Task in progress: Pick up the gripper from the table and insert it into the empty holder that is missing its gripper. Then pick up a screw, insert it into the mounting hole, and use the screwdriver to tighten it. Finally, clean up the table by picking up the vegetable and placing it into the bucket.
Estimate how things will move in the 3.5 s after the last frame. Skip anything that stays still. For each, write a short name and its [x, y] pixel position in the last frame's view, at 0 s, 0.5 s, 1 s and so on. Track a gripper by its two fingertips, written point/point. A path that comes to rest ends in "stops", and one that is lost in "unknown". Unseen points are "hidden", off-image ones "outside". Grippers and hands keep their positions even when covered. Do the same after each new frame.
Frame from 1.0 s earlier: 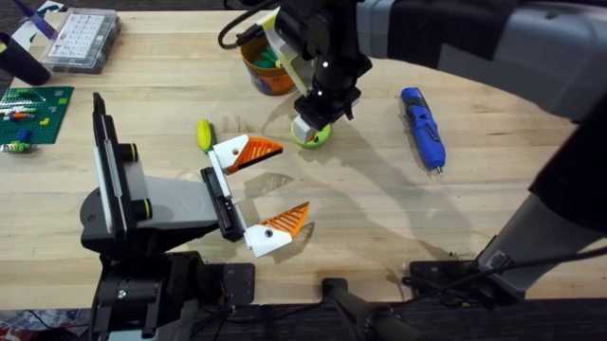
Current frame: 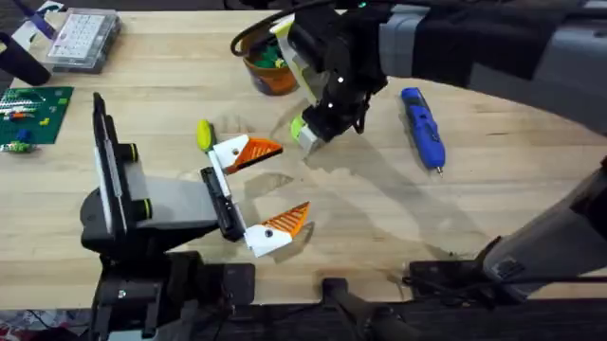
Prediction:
right gripper: [305, 157]/[312, 152] [302, 155]/[310, 150] [300, 154]/[308, 150] [299, 154]/[306, 150] [301, 153]/[307, 149] [305, 148]/[312, 144] [313, 129]/[319, 125] [320, 110]/[327, 107]

